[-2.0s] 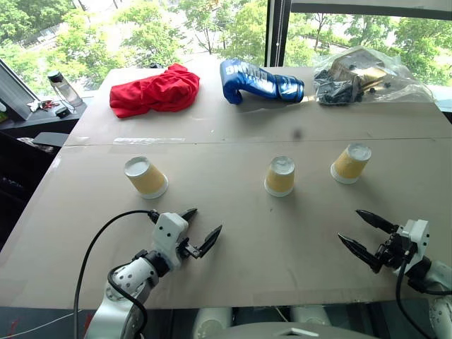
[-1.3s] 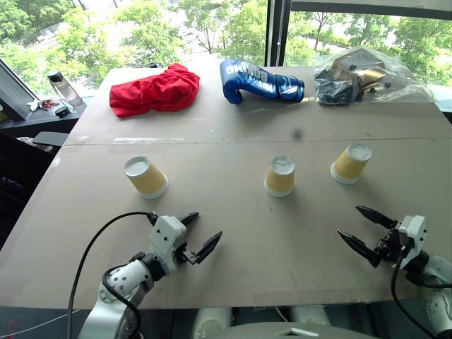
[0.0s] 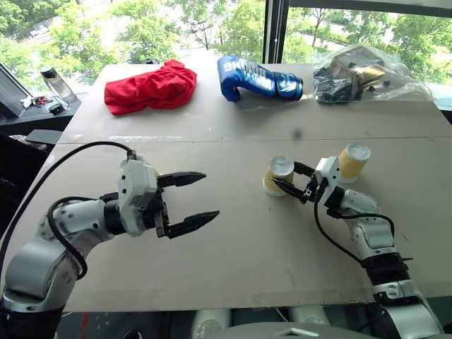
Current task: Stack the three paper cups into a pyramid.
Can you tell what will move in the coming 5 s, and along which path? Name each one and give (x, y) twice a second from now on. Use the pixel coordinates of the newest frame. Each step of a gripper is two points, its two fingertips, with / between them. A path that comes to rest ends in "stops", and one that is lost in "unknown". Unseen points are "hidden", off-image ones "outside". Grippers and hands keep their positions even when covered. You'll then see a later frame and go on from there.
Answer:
yellow paper cup: (279, 176) (254, 165) (244, 166) stops
yellow paper cup: (350, 163) (350, 163) (350, 163) (350, 163) (350, 163) (349, 163) (348, 162) (346, 162) (321, 162) (279, 165) (273, 164)
left gripper: (206, 175)/(220, 211) (198, 166)/(212, 200) (179, 161)/(198, 189) (222, 143)/(238, 175) (235, 136)/(250, 169) (237, 138)/(251, 172) (239, 141)/(253, 174) (240, 140)/(254, 173) (237, 142)/(251, 174) (201, 162)/(220, 189) (198, 158)/(217, 185)
right gripper: (271, 177)/(286, 162) (245, 165)/(260, 150) (233, 172)/(249, 146) (278, 148)/(304, 124) (330, 131)/(367, 121) (332, 136)/(368, 129) (334, 140)/(369, 137) (338, 145)/(363, 144) (311, 148)/(333, 141) (266, 155)/(284, 143) (254, 157)/(278, 142)

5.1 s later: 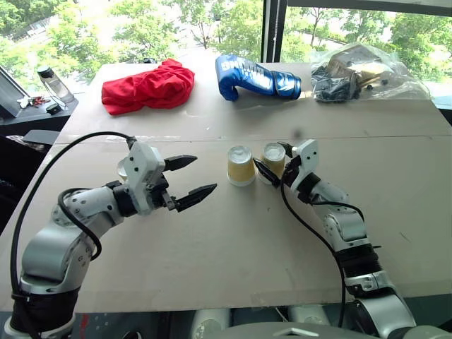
yellow paper cup: (145, 177) (145, 177) (145, 177) (145, 176) (142, 173) (140, 172) (173, 137) (223, 119) (262, 132) (263, 136) (263, 137)
left gripper: (198, 157)/(217, 184) (172, 143)/(204, 161) (130, 169)/(170, 167) (111, 167)/(152, 165) (110, 164)/(148, 161) (115, 164)/(144, 159) (154, 121)/(178, 126) (212, 95)/(230, 110) (258, 106)/(271, 127) (260, 110)/(272, 132) (260, 108)/(273, 135)
right gripper: (252, 157)/(277, 142) (272, 155)/(294, 137) (297, 203)/(305, 167) (298, 210)/(304, 170) (296, 204)/(303, 165) (292, 198)/(300, 159) (302, 188)/(313, 151) (312, 181)/(327, 147) (317, 179)/(335, 149) (318, 178)/(337, 149) (320, 179)/(339, 150)

